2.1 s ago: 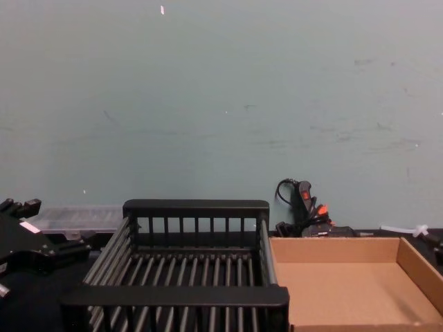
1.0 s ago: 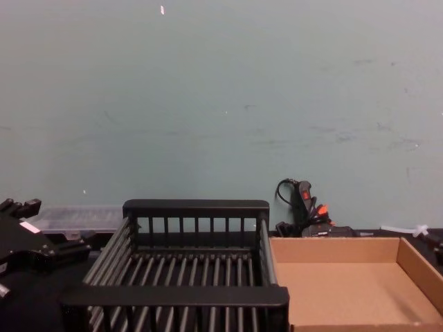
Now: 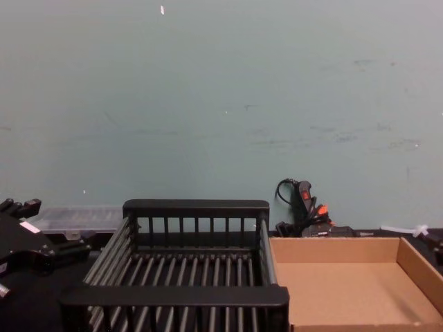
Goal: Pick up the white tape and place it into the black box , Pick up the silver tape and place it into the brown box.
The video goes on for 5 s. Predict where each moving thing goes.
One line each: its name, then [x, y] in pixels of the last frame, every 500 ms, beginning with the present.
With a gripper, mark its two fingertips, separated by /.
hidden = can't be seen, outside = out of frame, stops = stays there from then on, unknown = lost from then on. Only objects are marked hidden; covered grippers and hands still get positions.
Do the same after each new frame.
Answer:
right gripper: [426, 240]/[442, 209] [428, 241]/[442, 210] [430, 249]/[442, 218] [431, 277]/[442, 246] [440, 310]/[442, 279] outside outside outside outside outside outside

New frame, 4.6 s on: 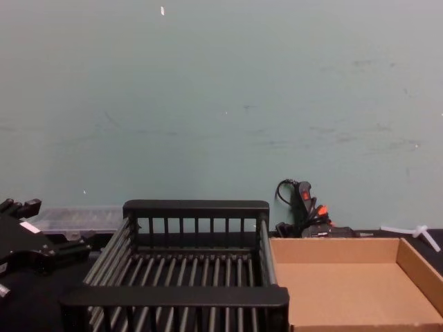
silver tape roll: hidden hidden hidden hidden [440, 311] [431, 277] [410, 250] [392, 263] [387, 281] [388, 291] [388, 299]
right gripper: outside outside outside outside outside [434, 236]/[442, 230] [418, 232]/[427, 225] [399, 247]/[408, 240] [388, 260]/[405, 250] [381, 263]/[410, 248] [375, 266]/[415, 246]

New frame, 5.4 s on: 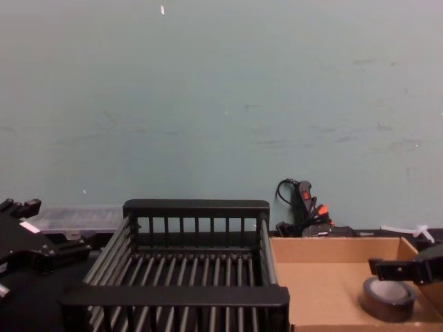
right gripper: [372, 266]/[417, 246] [372, 259]/[418, 239] [371, 278]/[419, 255] [395, 307]/[442, 285] outside outside outside outside outside outside outside

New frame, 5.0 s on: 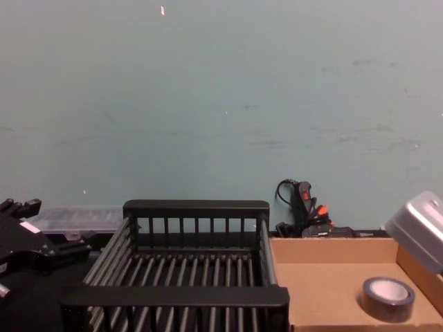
white tape roll: hidden hidden hidden hidden [312, 289] [284, 239] [247, 223] [227, 231] [221, 242] [221, 256] [223, 274]
right gripper: outside outside outside [354, 320]/[361, 318] [327, 260]/[334, 251] [299, 213]/[306, 206] [263, 199]/[270, 192] [243, 206]/[250, 199] [238, 216]/[244, 210] [232, 224]/[246, 211] [224, 230]/[252, 207]

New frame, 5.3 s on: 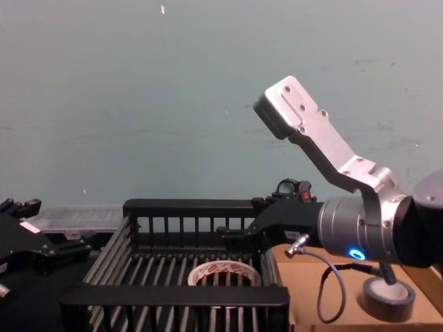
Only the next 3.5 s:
right gripper: [220, 234]/[255, 204] [233, 225]/[275, 189] [294, 210]/[341, 174] [362, 228]/[412, 194] [379, 251]/[428, 219] stops

